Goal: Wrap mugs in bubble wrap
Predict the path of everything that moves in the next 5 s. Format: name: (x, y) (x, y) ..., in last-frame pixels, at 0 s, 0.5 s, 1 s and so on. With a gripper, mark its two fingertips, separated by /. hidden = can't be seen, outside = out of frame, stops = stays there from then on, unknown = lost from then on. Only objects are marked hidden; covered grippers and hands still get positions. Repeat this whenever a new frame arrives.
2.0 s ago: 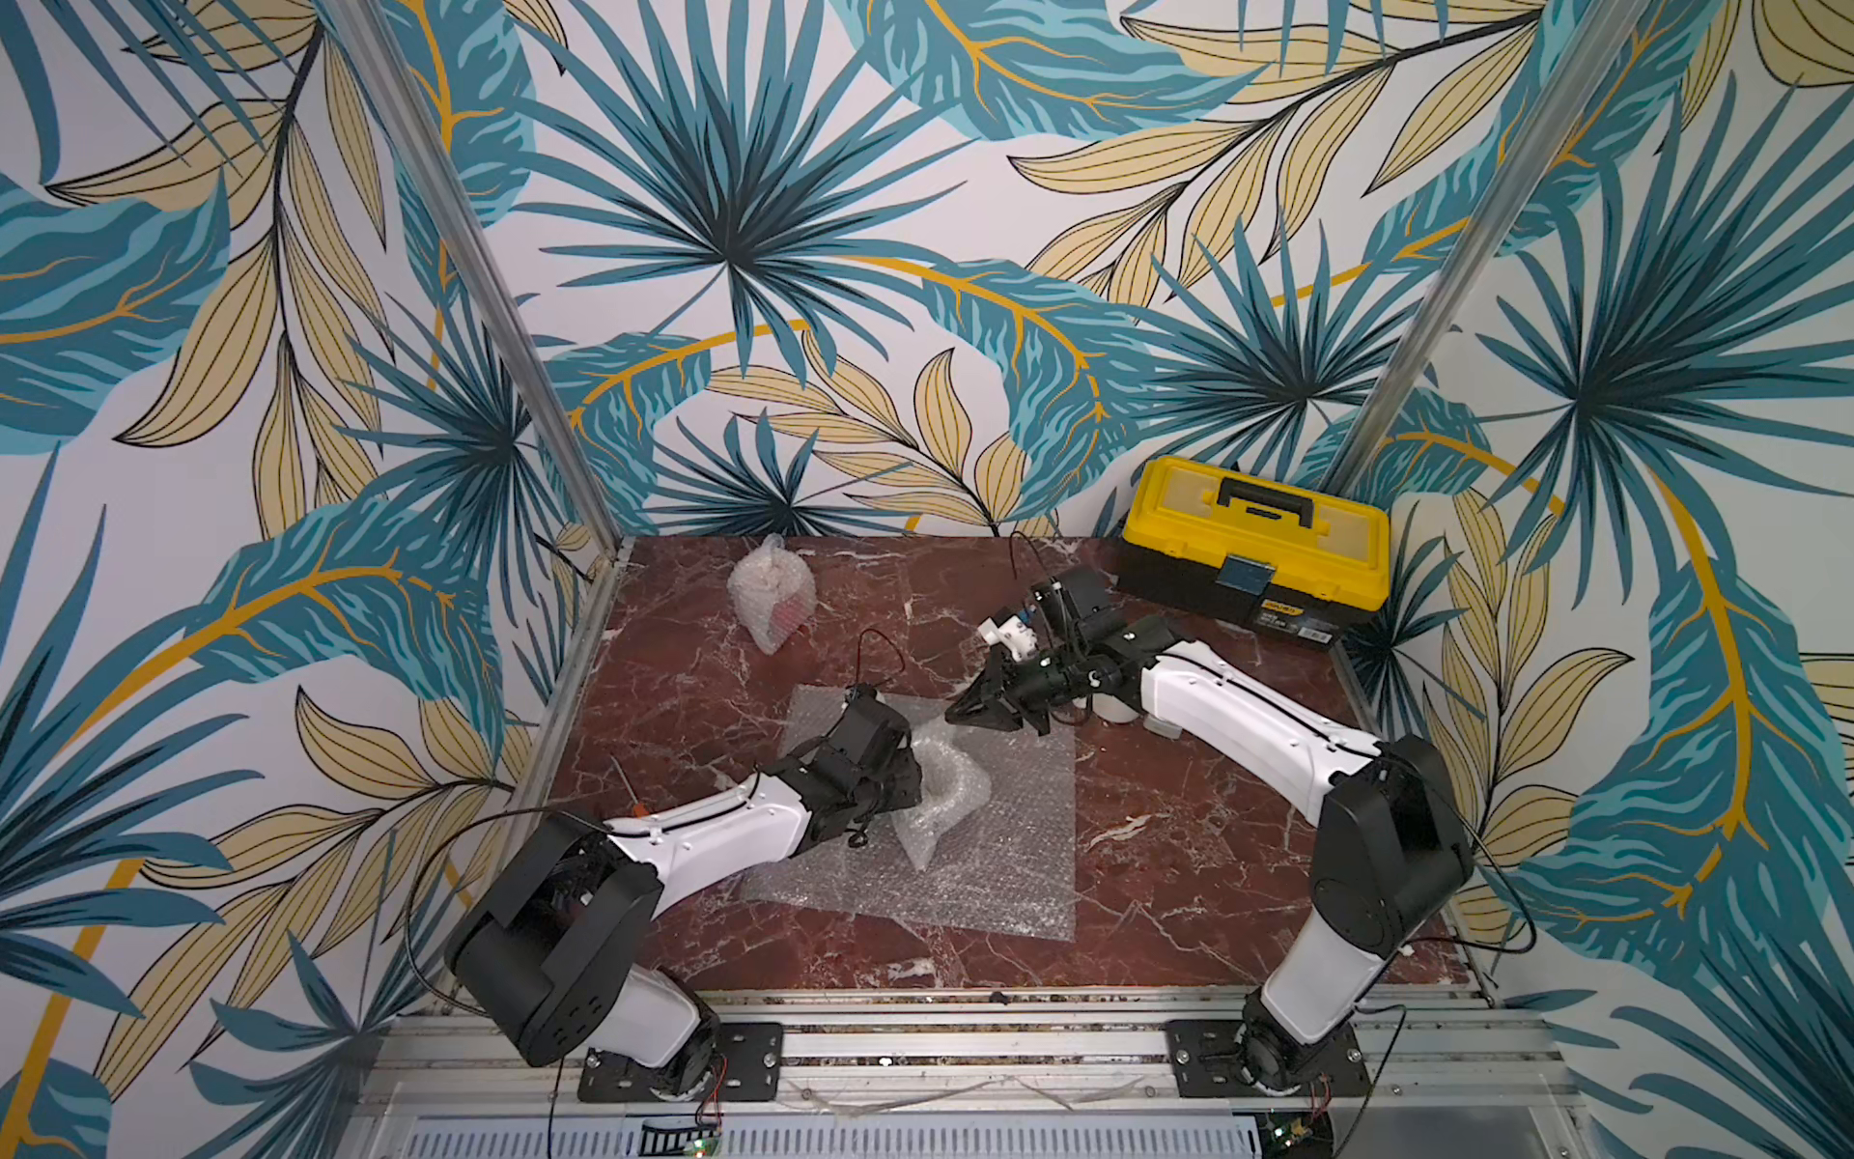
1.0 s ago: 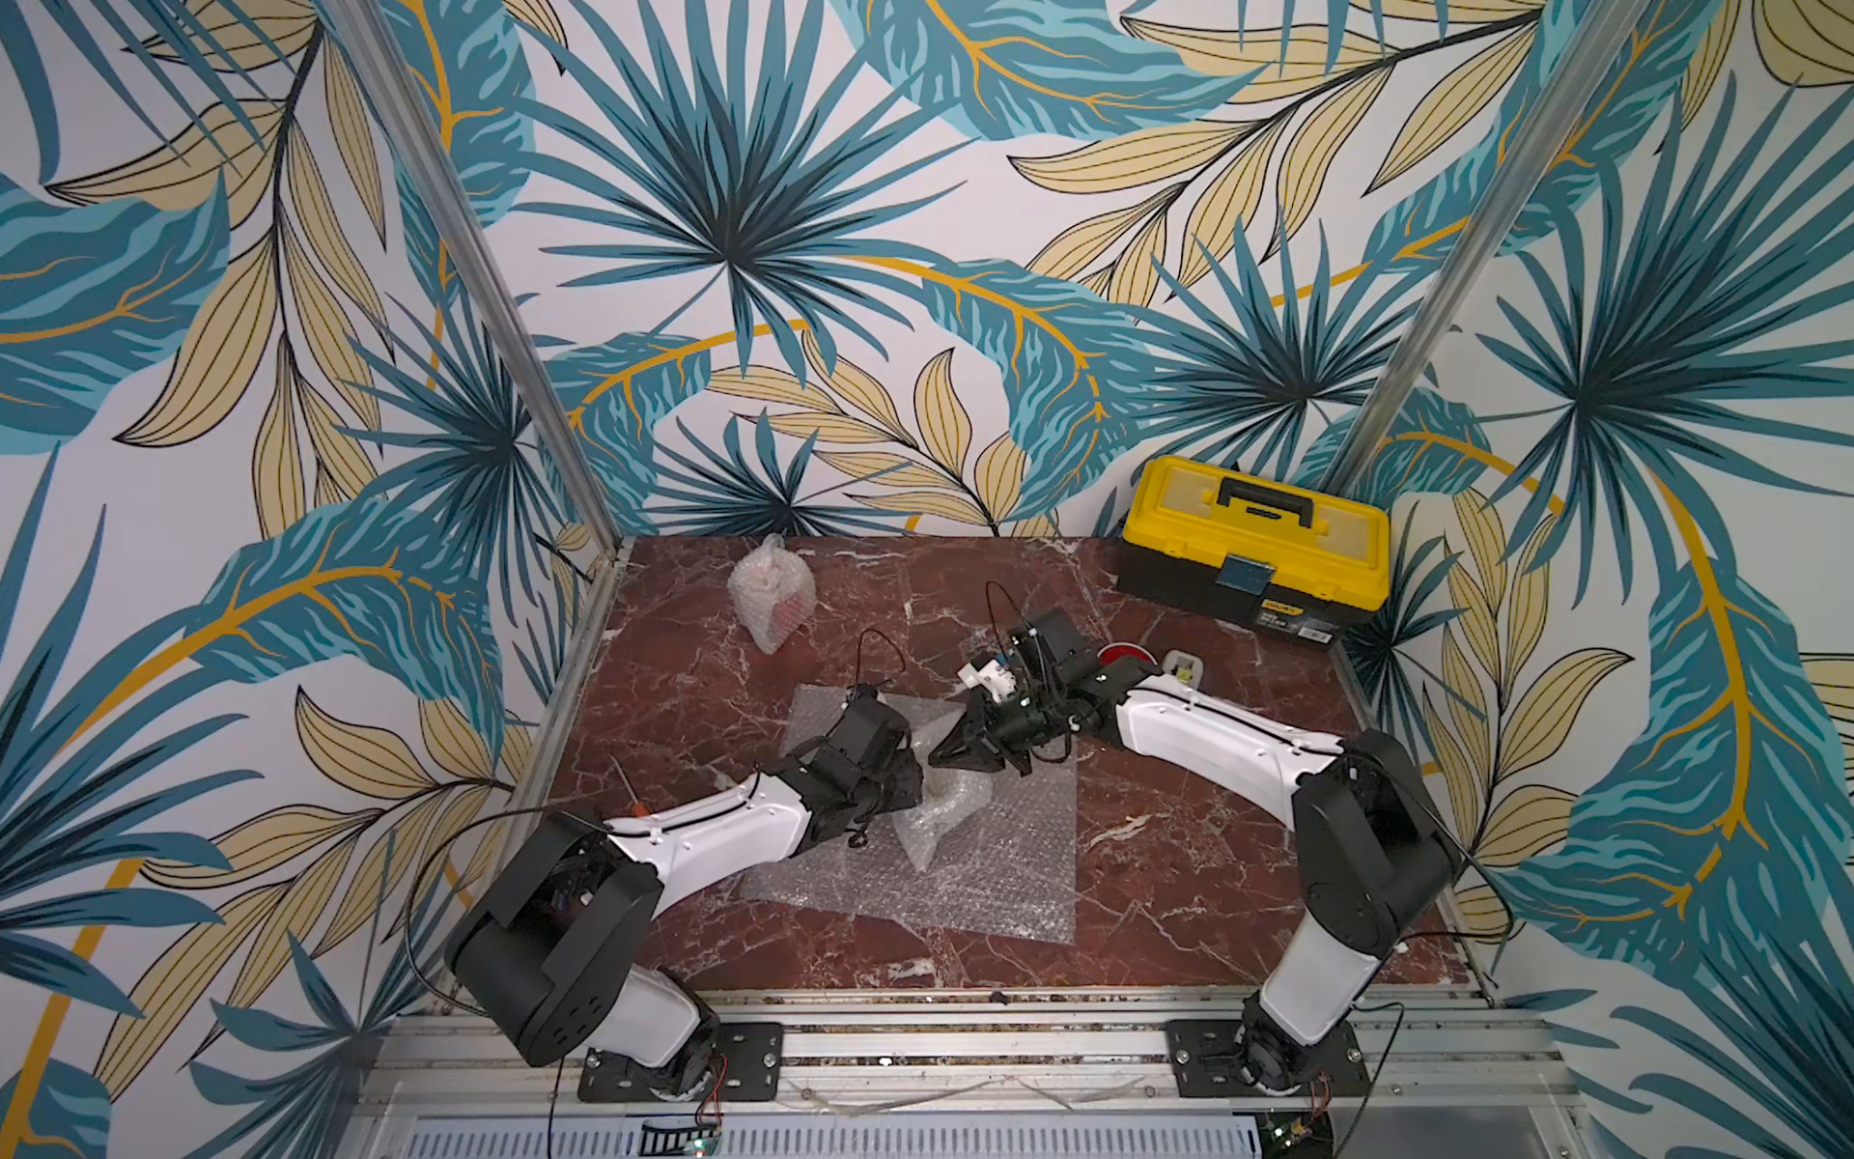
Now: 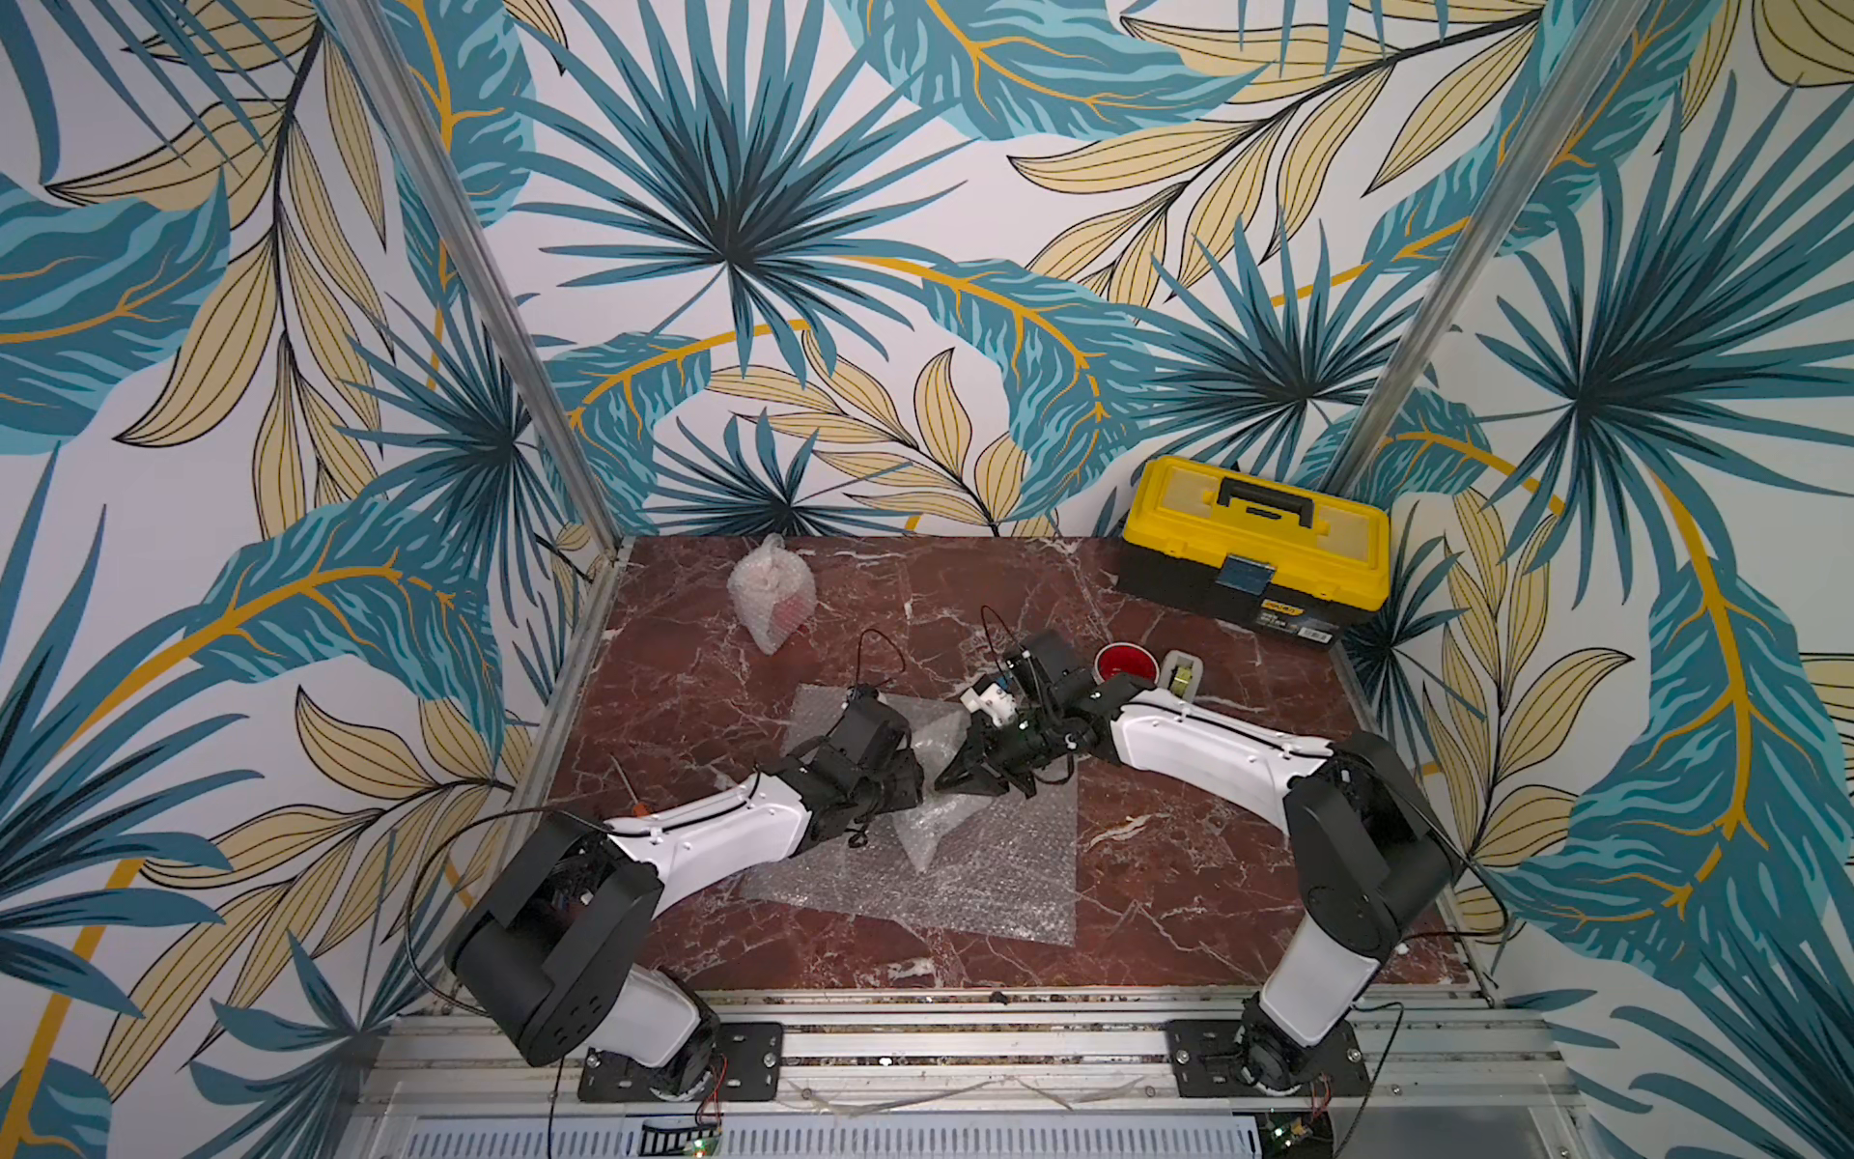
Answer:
robot's right gripper: (936, 786)/(937, 787) (945, 791)/(946, 792) (953, 788)/(957, 788) (955, 764)/(972, 765) (962, 768)/(1007, 779) (947, 776)/(995, 787) (956, 785)/(994, 793) (952, 784)/(1000, 791) (941, 756)/(991, 746) (939, 746)/(988, 732) (929, 734)/(976, 723)

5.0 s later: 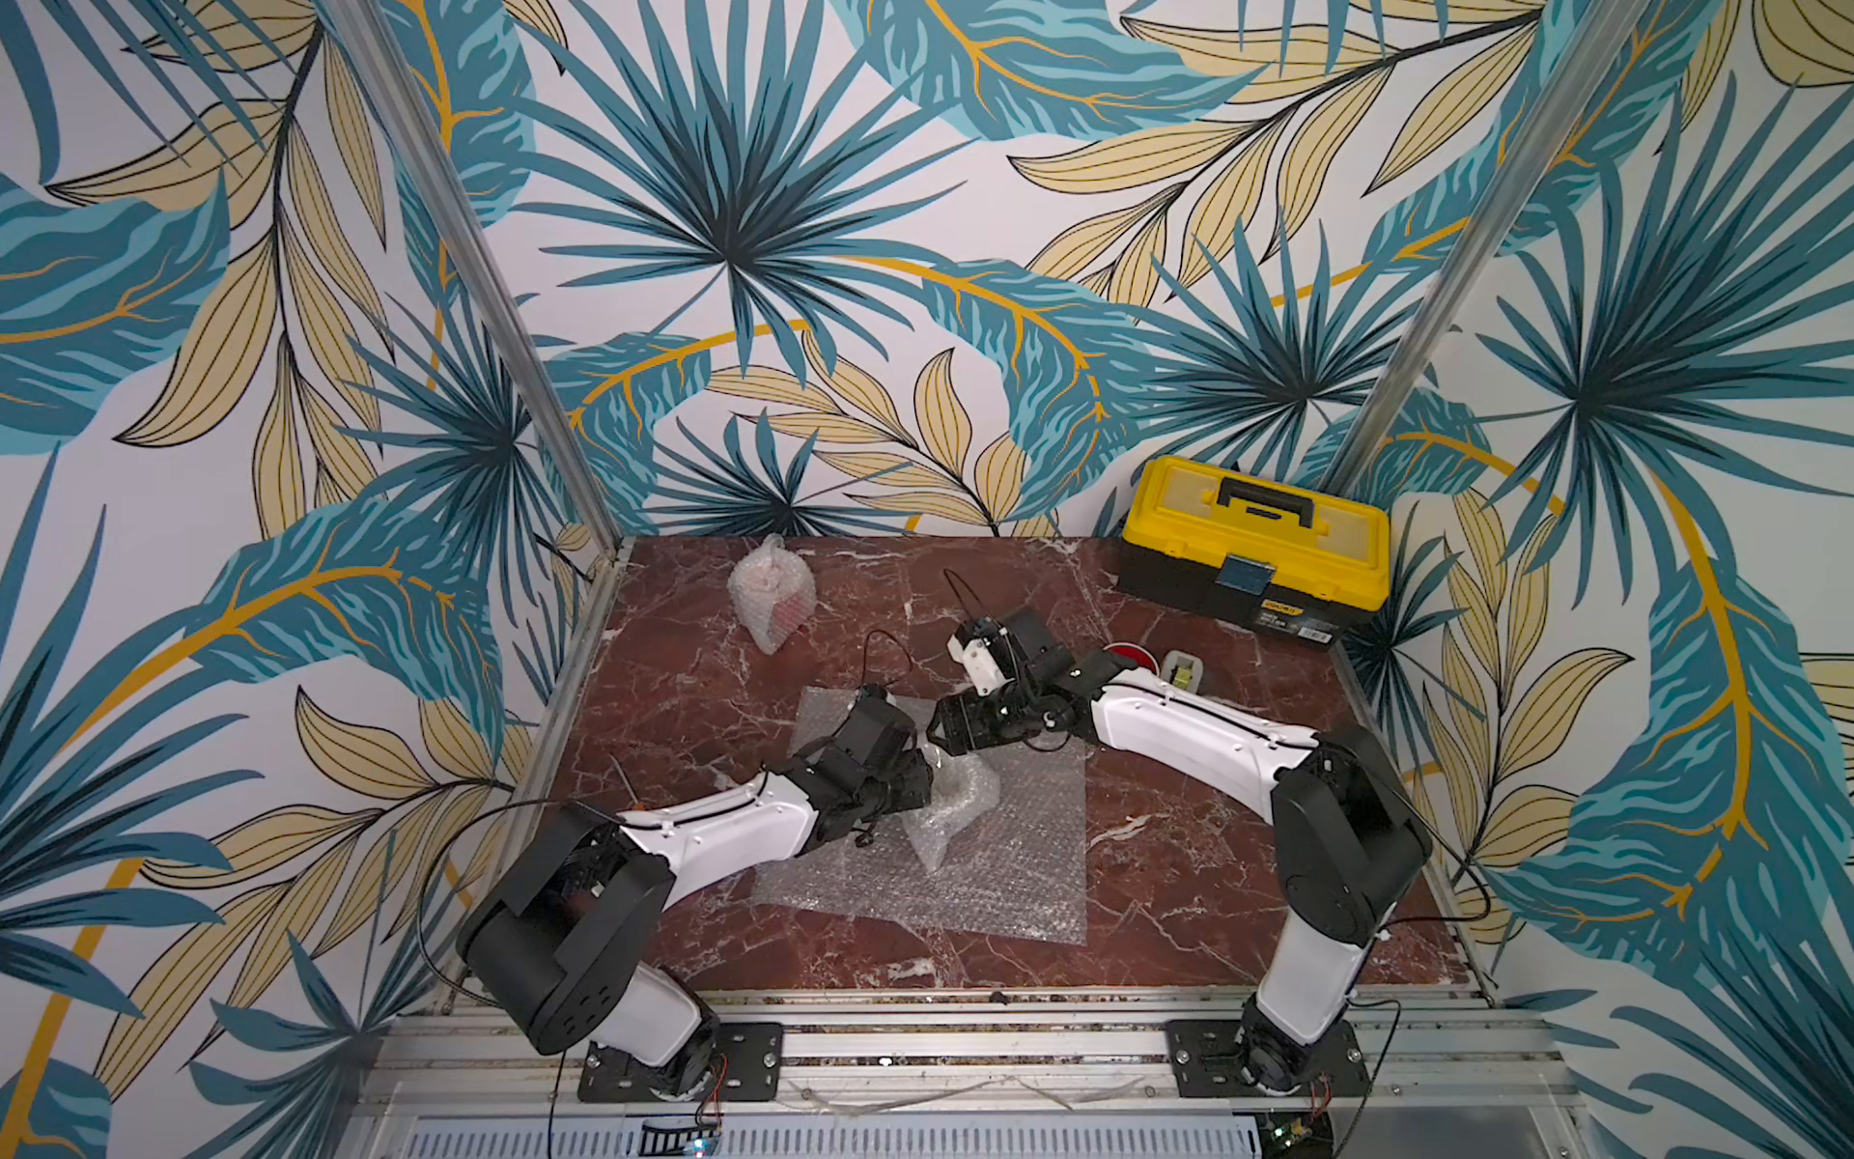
bubble-wrapped mug: (947, 788) (947, 788) (947, 788) (947, 788) (947, 788) (947, 788) (947, 788) (951, 783) (947, 740) (933, 640) (903, 625)
robot's left gripper: (902, 781)/(932, 776) (902, 780)/(932, 775) (902, 781)/(932, 775) (902, 781)/(932, 775) (903, 781)/(934, 775) (868, 777)/(933, 769) (899, 840)/(954, 855) (918, 831)/(943, 837) (927, 831)/(937, 834) (913, 695)/(923, 697) (849, 624)/(858, 625)
robot's right gripper: (929, 734)/(976, 723) (930, 730)/(978, 725) (943, 720)/(991, 717) (945, 770)/(990, 768) (952, 770)/(994, 767) (975, 716)/(1023, 713) (1036, 702)/(1086, 705) (1031, 707)/(1081, 712) (1034, 710)/(1083, 715) (1053, 710)/(1109, 714) (1062, 720)/(1127, 717)

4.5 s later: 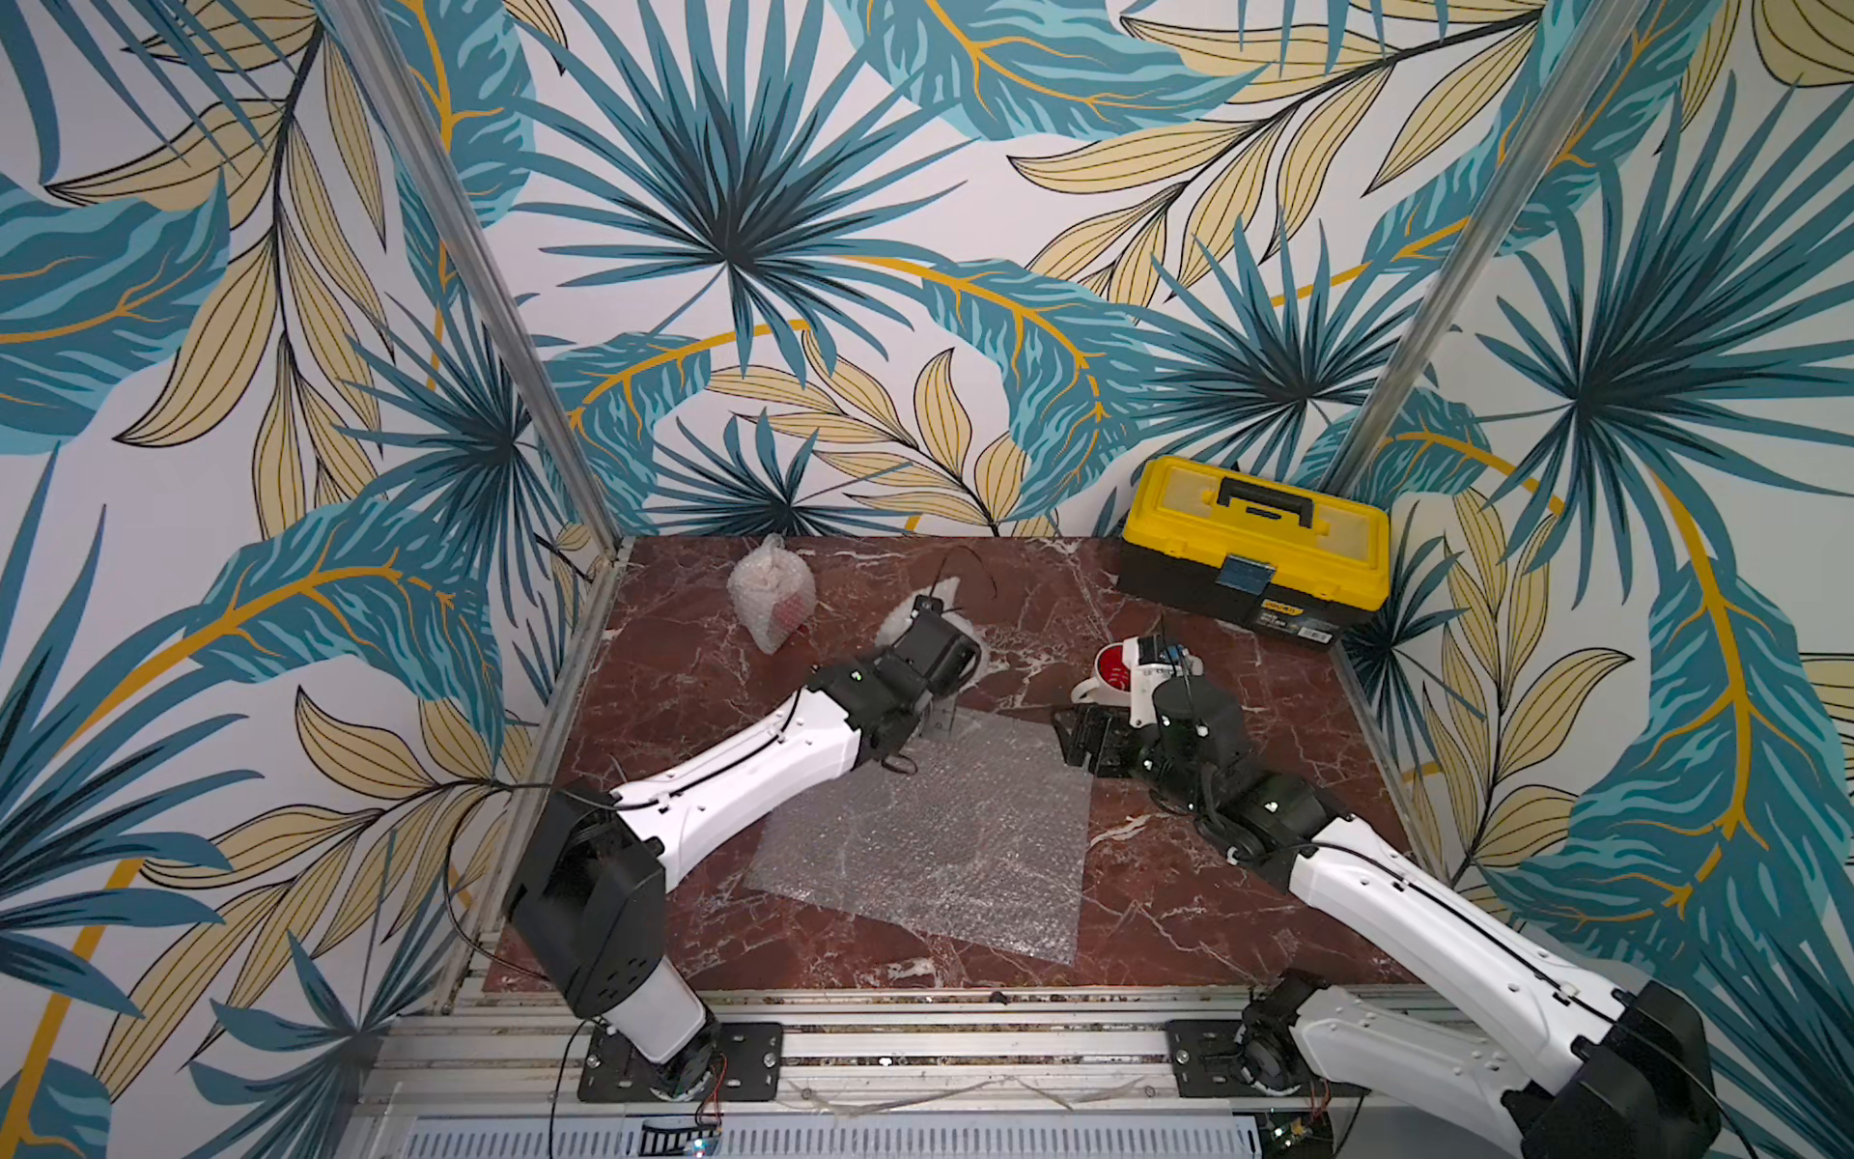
bubble-wrapped mug: (933, 640) (903, 625) (872, 609) (860, 606) stops
bubble wrap sheet: (930, 820) (930, 820) (930, 820) (930, 820) (930, 820) (930, 820) (929, 816) (925, 812) (919, 802) (916, 781) (919, 775)
white mug with red interior: (1121, 681) (1121, 681) (1121, 681) (1118, 681) (1112, 681) (1109, 681) (1110, 682) (1112, 686) (1115, 694) (1094, 716) (1064, 741)
robot's left gripper: (913, 695)/(923, 697) (849, 624)/(858, 625) (825, 623)/(868, 628) (835, 645)/(906, 643) (876, 767)/(944, 771) (901, 787)/(965, 793) (901, 790)/(965, 789) (896, 786)/(962, 767) (885, 786)/(946, 752) (892, 748)/(950, 712) (808, 771)/(871, 735)
robot's right gripper: (1053, 710)/(1109, 714) (1062, 720)/(1127, 717) (1100, 728)/(1176, 737) (1105, 721)/(1170, 751) (1086, 668)/(1132, 713) (1088, 672)/(1123, 707) (1096, 686)/(1112, 700) (1102, 702)/(1111, 708) (1105, 711)/(1115, 716) (1097, 738)/(1108, 742) (1054, 790)/(1064, 792)

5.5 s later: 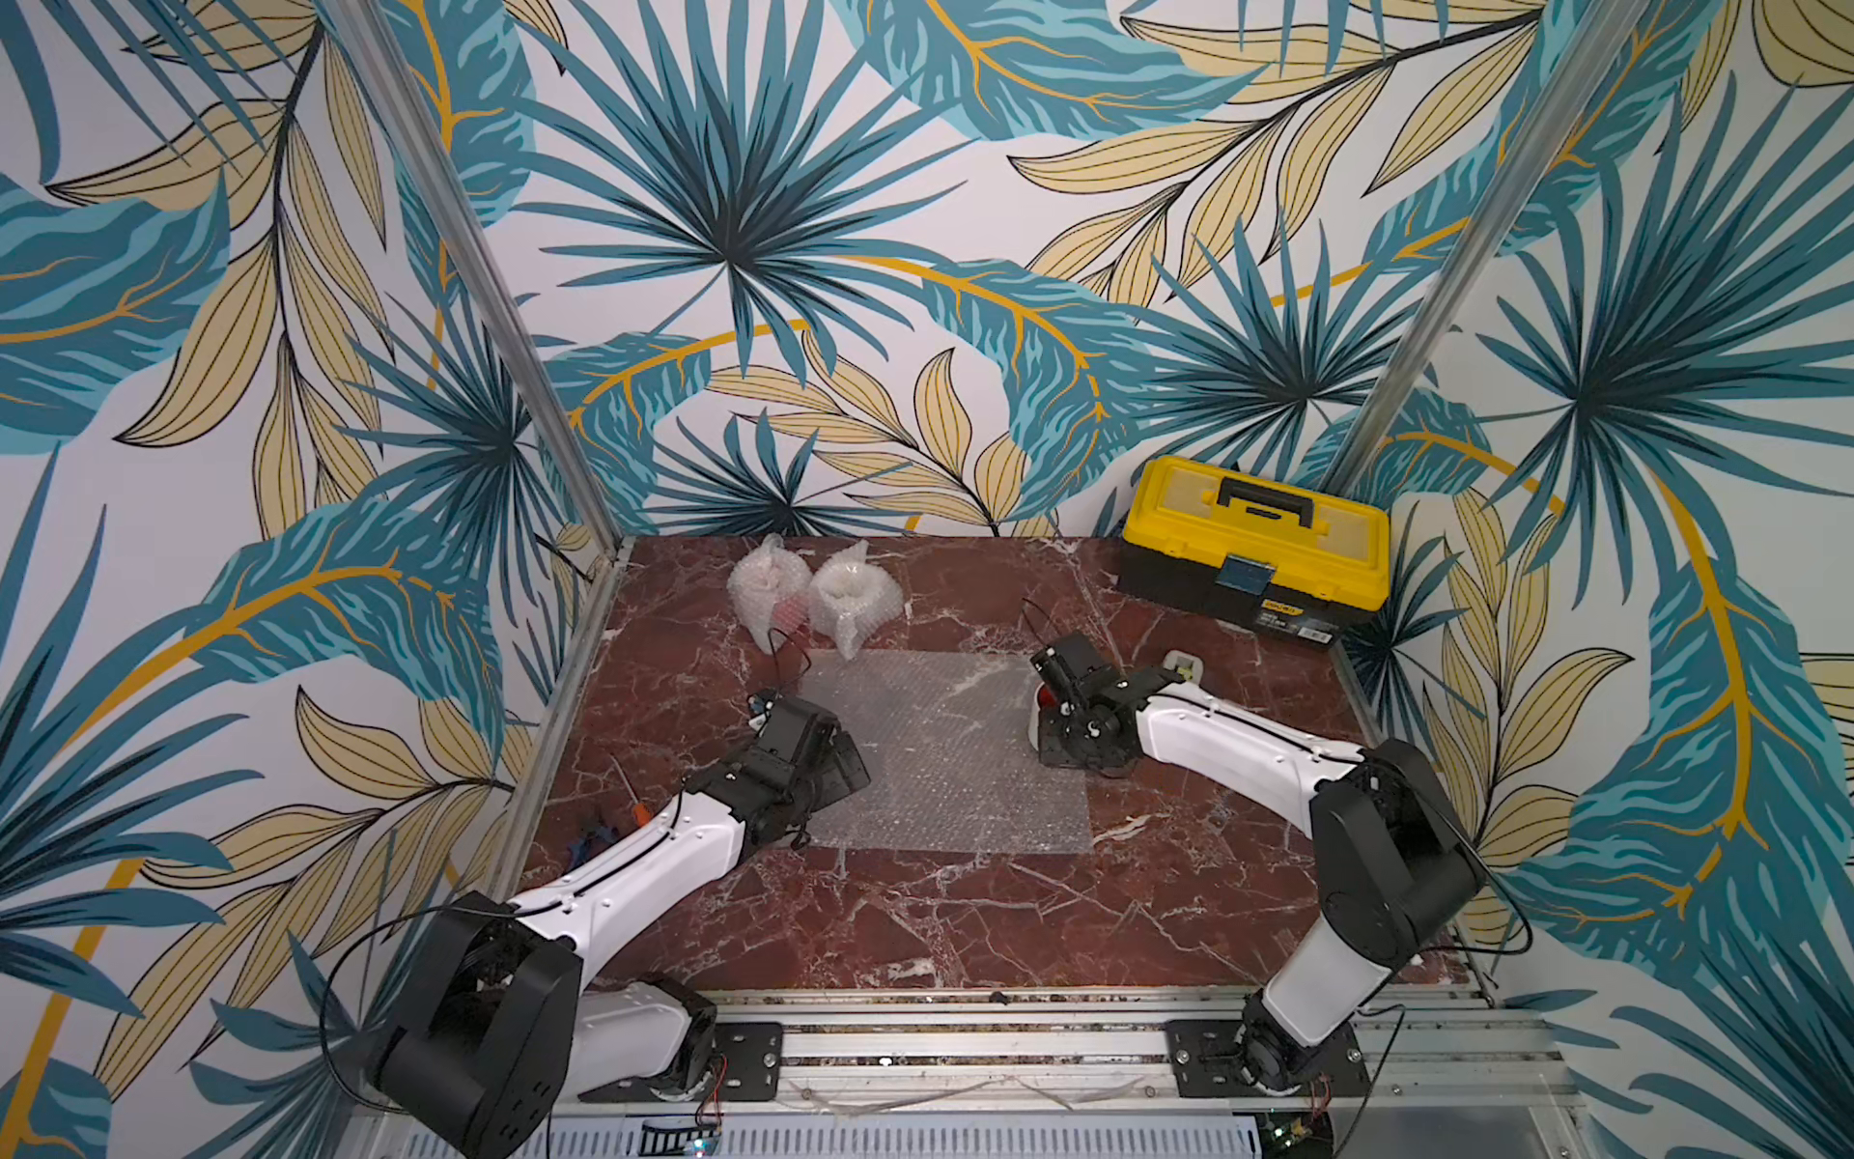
white mug with red interior: (1060, 719) (1037, 704) (956, 719) stops
robot's left gripper: (789, 792)/(854, 759) (777, 782)/(834, 743) (774, 779)/(819, 734) (779, 778)/(822, 733) (796, 801)/(846, 763) (874, 729)/(935, 715) (902, 688)/(966, 681) (902, 682)/(968, 679) (902, 678)/(969, 676) (895, 689)/(962, 681) (889, 681)/(955, 664)
robot's right gripper: (1059, 749)/(1070, 749) (1036, 730)/(1047, 730) (949, 738)/(960, 739) (941, 738)/(952, 738) (919, 746)/(960, 747) (1040, 686)/(1073, 688) (1061, 663)/(1092, 661) (1063, 657)/(1090, 654) (1060, 656)/(1074, 655) (1062, 643)/(1063, 643) (999, 674)/(1000, 674)

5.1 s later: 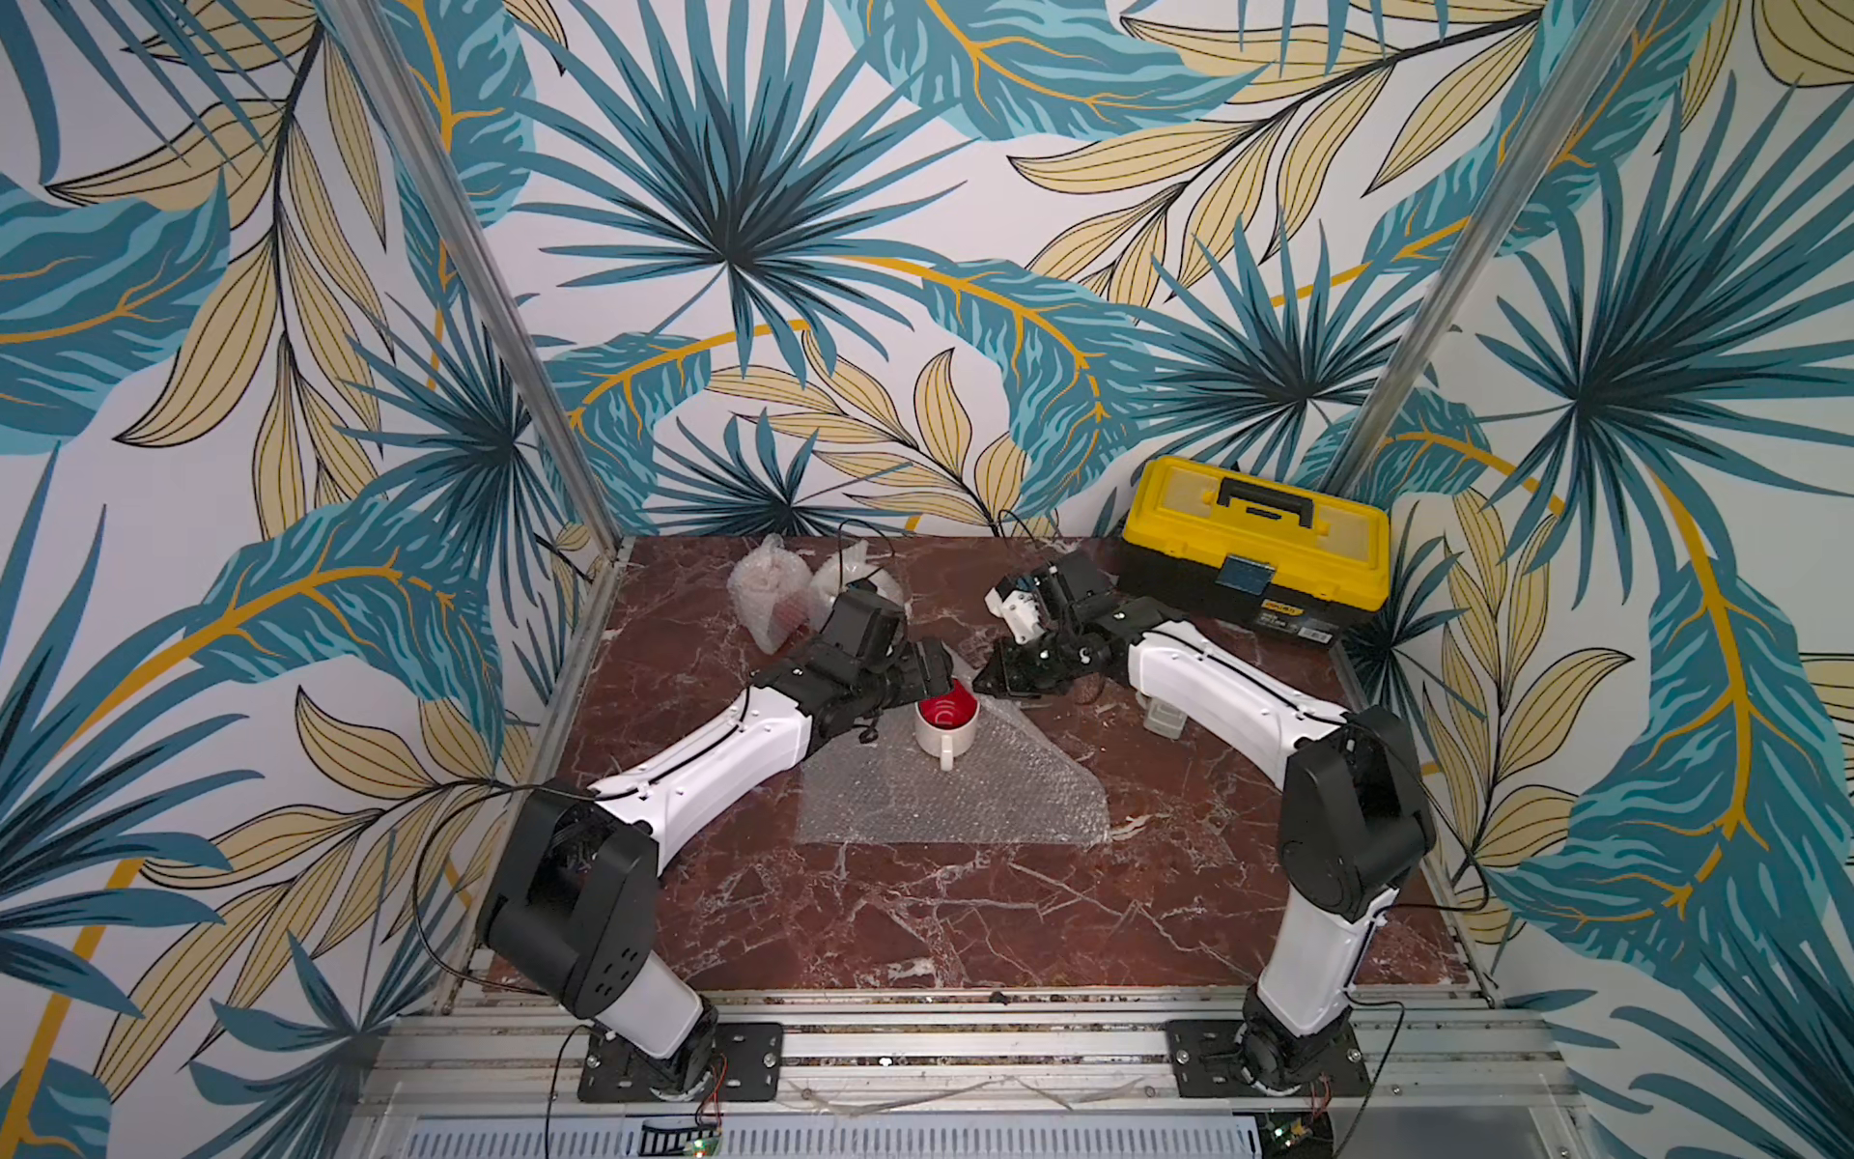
robot's left gripper: (885, 680)/(949, 661) (877, 680)/(938, 657) (885, 709)/(937, 690) (885, 724)/(936, 704) stops
robot's right gripper: (976, 685)/(977, 685) (942, 708)/(943, 708) (939, 723)/(940, 723) (947, 722)/(967, 723) (1050, 782)/(1101, 781) (1078, 814)/(1118, 821) (1094, 797)/(1104, 799) (1092, 773)/(1094, 774) (1084, 749)/(1086, 749) (1082, 806)/(1125, 813) (1087, 804)/(1100, 806)

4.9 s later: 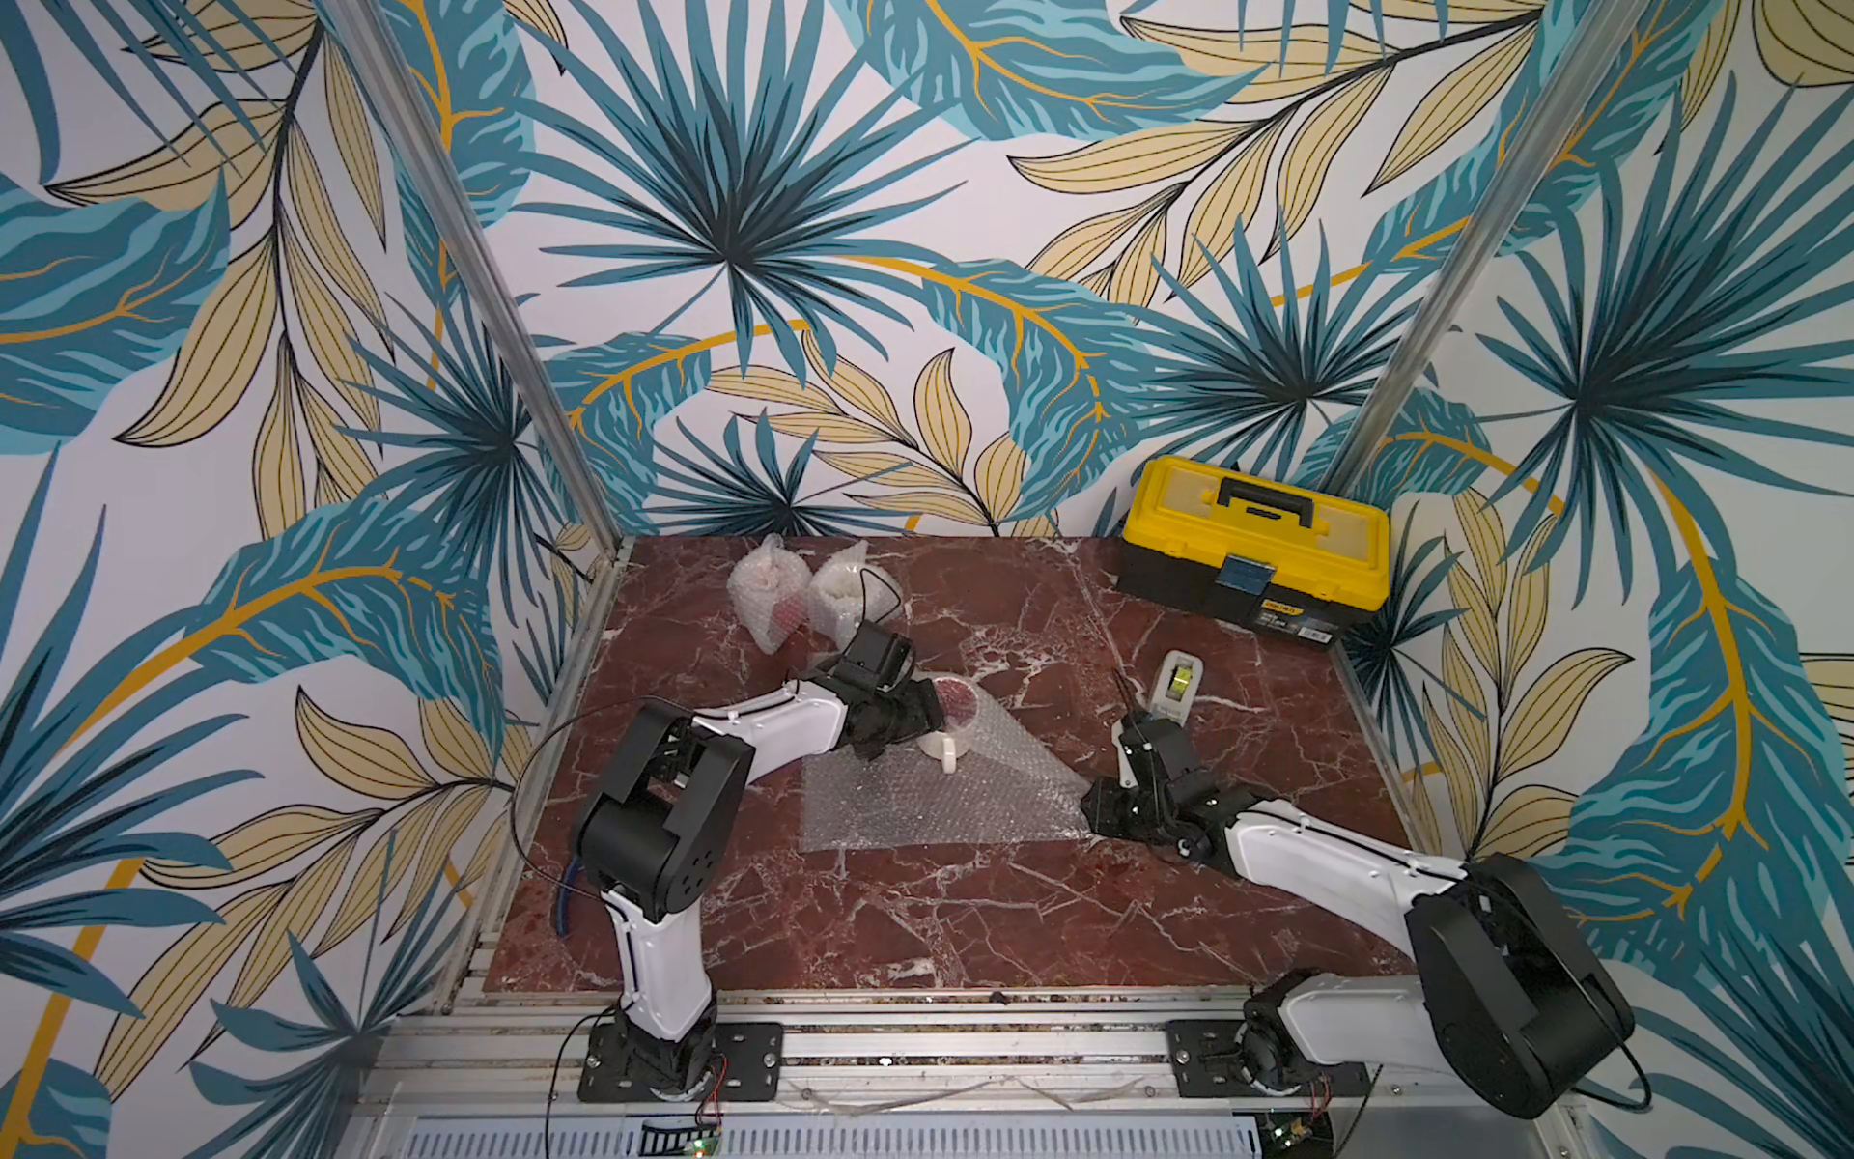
bubble wrap sheet: (941, 762) (938, 759) (921, 750) (901, 748) (899, 750) (898, 753) (898, 753) (905, 750) stops
robot's left gripper: (891, 735)/(942, 714) (892, 735)/(943, 715) (893, 735)/(943, 715) (893, 735)/(944, 714) (894, 731)/(940, 713) (895, 712)/(944, 696) (910, 717)/(957, 703) (908, 723)/(955, 708) (908, 733)/(955, 718) (911, 721)/(960, 709) (926, 733)/(978, 725)
robot's right gripper: (1082, 804)/(1105, 808) (1089, 776)/(1093, 777) (1054, 706)/(1056, 707) (976, 673)/(977, 673) (951, 690)/(952, 690) (947, 699)/(948, 699) (948, 701)/(950, 702) (960, 697)/(974, 698) (962, 690)/(964, 690) (954, 703)/(956, 704) (951, 702)/(952, 702)

